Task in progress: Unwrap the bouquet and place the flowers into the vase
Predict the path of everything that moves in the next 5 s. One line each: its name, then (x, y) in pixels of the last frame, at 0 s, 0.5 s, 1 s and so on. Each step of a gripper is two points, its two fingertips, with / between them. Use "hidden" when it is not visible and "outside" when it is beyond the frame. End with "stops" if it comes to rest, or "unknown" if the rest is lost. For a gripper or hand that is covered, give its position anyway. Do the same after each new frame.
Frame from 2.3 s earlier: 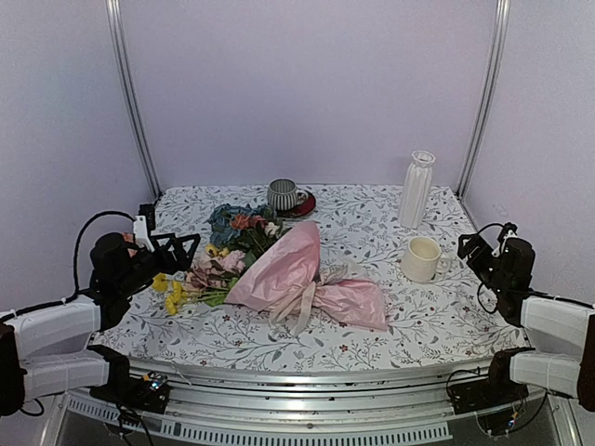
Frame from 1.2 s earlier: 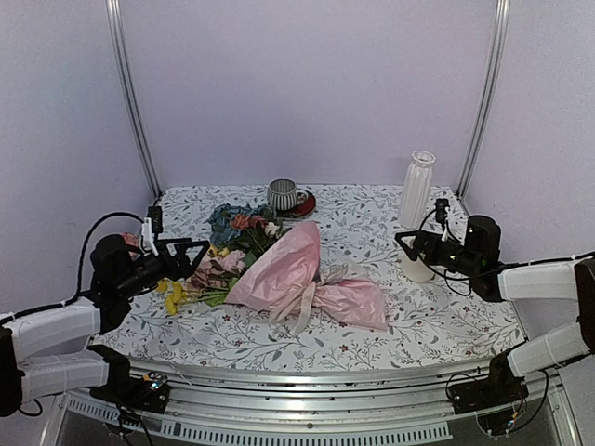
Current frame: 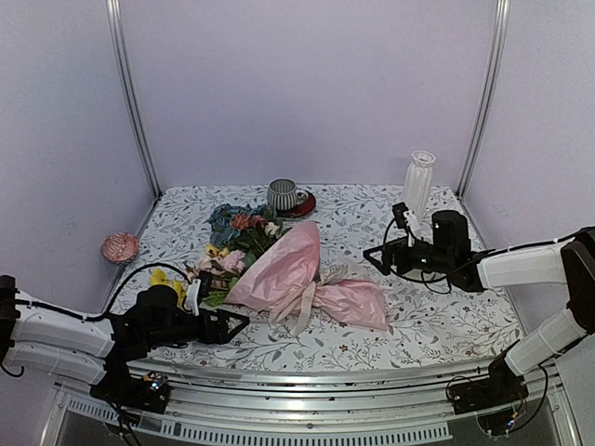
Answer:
cream printed ribbon: (309, 294) (309, 294) (303, 295) (291, 297) stops
robot's left gripper: (229, 318)/(249, 320) (241, 314)/(263, 311) (237, 297)/(255, 289) (224, 277)/(241, 267) (236, 271)/(252, 262) (228, 269)/(244, 261) (222, 286)/(237, 286) (239, 322)/(255, 327) (253, 326)/(273, 331) (254, 318)/(274, 322) (270, 318)/(270, 318)
robot's right gripper: (364, 254)/(385, 246) (357, 262)/(380, 253) (351, 272)/(377, 260) (322, 306)/(341, 285) (336, 282)/(359, 263) (343, 270)/(369, 254) (352, 260)/(380, 246) (360, 244)/(390, 235) stops

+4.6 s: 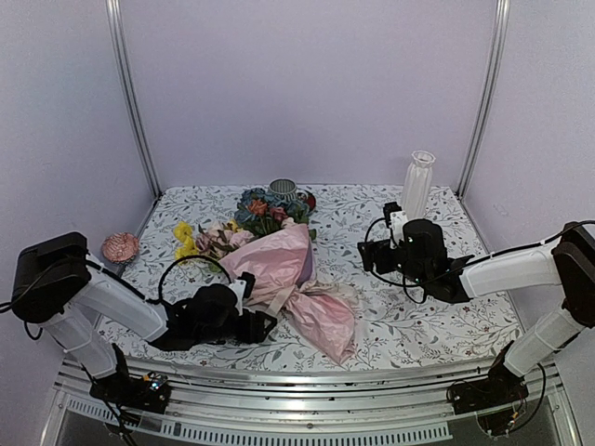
flower bouquet in pink paper: (275, 265) (275, 265) (264, 267) (242, 272) stops
cream printed ribbon: (292, 296) (291, 295) (287, 297) (261, 305) (260, 305) (260, 305) (261, 305) (266, 304) stops
robot's left gripper: (257, 317)/(276, 321) (269, 316)/(269, 316) (244, 303)/(244, 303) (209, 288)/(209, 288) (211, 297)/(211, 297) (212, 299)/(212, 299) (213, 299)/(213, 299) (215, 295)/(215, 295) (214, 290)/(214, 290) stops
robot's right gripper: (360, 244)/(391, 238) (360, 244)/(392, 237) (357, 247)/(388, 239) (330, 272)/(351, 255) (315, 281)/(336, 263) (318, 287)/(341, 273) (331, 282)/(332, 281) (366, 257)/(367, 257) (377, 251)/(377, 251) (357, 251)/(367, 246) (335, 246)/(360, 227)

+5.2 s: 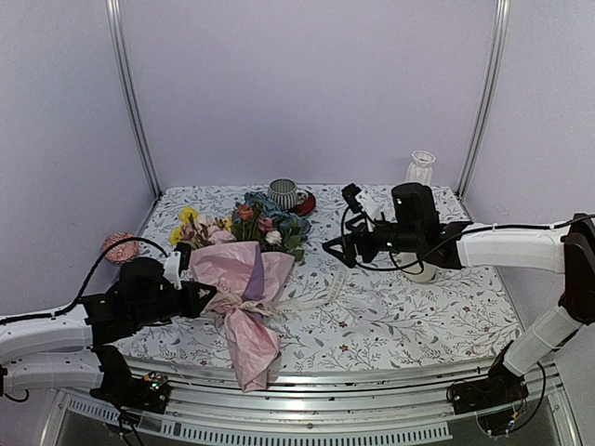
flower bouquet in pink paper: (242, 272) (242, 272) (242, 272) (242, 272) (242, 272) (244, 270) (246, 267) (245, 267) (240, 264) (238, 260) (238, 257)
cream printed ribbon: (267, 304) (267, 304) (267, 304) (265, 304) (262, 304) (262, 296) (265, 290) (265, 287) (263, 283) (260, 277) (261, 273)
robot's left gripper: (214, 290)/(214, 290) (211, 289)/(212, 289) (211, 291)/(211, 291) (211, 294)/(211, 294) (209, 296)/(209, 296) (208, 289)/(208, 289) (206, 285)/(206, 285) (198, 281)/(198, 281) (193, 276)/(193, 276) (199, 264)/(199, 264) (209, 252)/(209, 252)
robot's right gripper: (324, 247)/(346, 226) (310, 292)/(324, 264) (310, 315)/(321, 287) (314, 308)/(320, 291) (328, 296)/(328, 295) (344, 270)/(344, 269) (352, 259)/(352, 259) (369, 249)/(369, 249) (378, 247)/(378, 247) stops

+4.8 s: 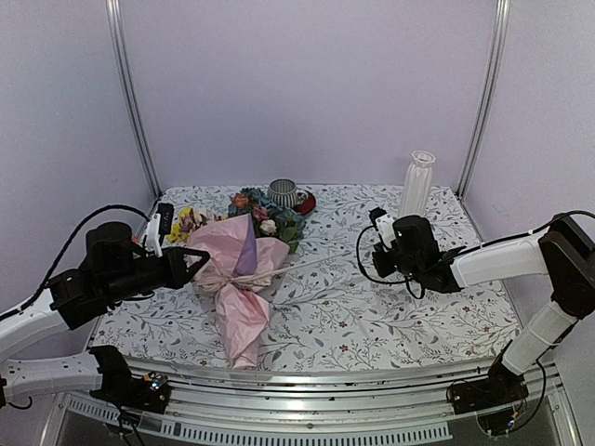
flower bouquet in pink paper: (238, 258) (239, 256) (241, 254) (240, 253) (237, 253) (234, 254) (232, 264) (232, 282) stops
cream printed ribbon: (260, 276) (262, 268) (264, 261) (270, 257) (280, 255) (289, 253) (286, 269) (275, 299) (276, 303) (277, 307) (277, 311)
robot's left gripper: (207, 255)/(207, 255) (212, 244)/(212, 244) (204, 238)/(205, 238) (195, 233)/(195, 233) (192, 233)/(192, 233) (171, 232)/(171, 232) (160, 234)/(160, 234) (161, 236)/(161, 236) (179, 237)/(179, 237) (193, 218)/(193, 218) (218, 188)/(218, 188)
robot's right gripper: (377, 246)/(378, 245) (377, 246)/(377, 246) (381, 245)/(382, 245) (393, 239)/(393, 239) (410, 234)/(410, 234) (421, 234)/(422, 234) (434, 234)/(435, 234) (453, 233)/(454, 234) (462, 232)/(462, 233) (461, 232)/(462, 233) (453, 231)/(454, 232)

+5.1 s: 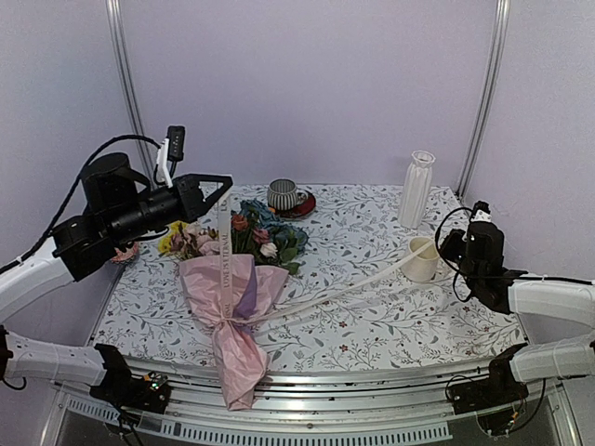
flower bouquet in pink paper: (234, 283) (236, 282) (237, 282) (237, 282) (237, 282) (237, 282) (237, 282) (237, 282) (241, 281) (251, 276) (251, 276)
cream printed ribbon: (277, 311) (286, 311) (299, 311) (297, 312) (297, 313) (297, 313) (297, 313) (298, 313) (300, 311) (307, 305) (307, 305)
robot's left gripper: (229, 180)/(229, 180) (239, 162)/(240, 162) (179, 215)/(203, 207) (138, 249)/(161, 235) (180, 302)/(200, 292) (184, 305)/(201, 291) (185, 302)/(197, 285) (197, 303)/(207, 288) (220, 292)/(226, 278) (221, 283)/(229, 267) (193, 273)/(205, 264)
robot's right gripper: (453, 231)/(454, 232) (451, 231)/(453, 232) (417, 228)/(437, 231) (394, 235)/(412, 233) (369, 249)/(385, 243) (364, 252)/(379, 247) stops

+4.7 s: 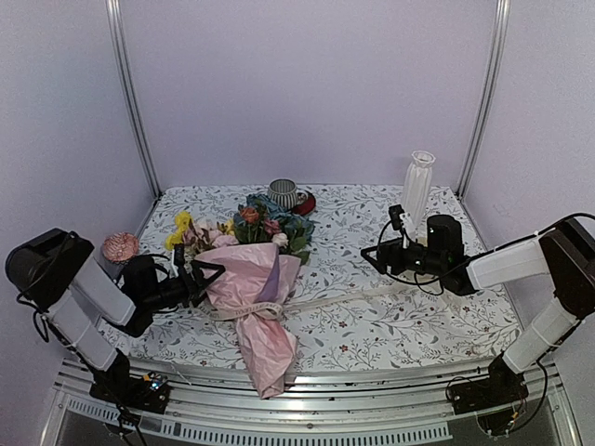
robot's left gripper: (216, 284)/(224, 269) (190, 271)/(199, 266) (209, 295)/(219, 298) (221, 306)/(230, 310) (223, 304)/(232, 308) (228, 306)/(238, 310) (226, 290)/(236, 295) (225, 297)/(236, 300) (225, 291)/(236, 295) (225, 294)/(236, 296) (228, 298)/(238, 300)
robot's right gripper: (362, 252)/(378, 246) (360, 252)/(375, 245) (339, 267)/(351, 252) (290, 289)/(298, 270) (261, 284)/(266, 275) (274, 289)/(281, 283) (260, 296)/(266, 287) (262, 326)/(268, 315) (268, 319)/(274, 306) (249, 307)/(256, 296) (249, 313)/(255, 302)

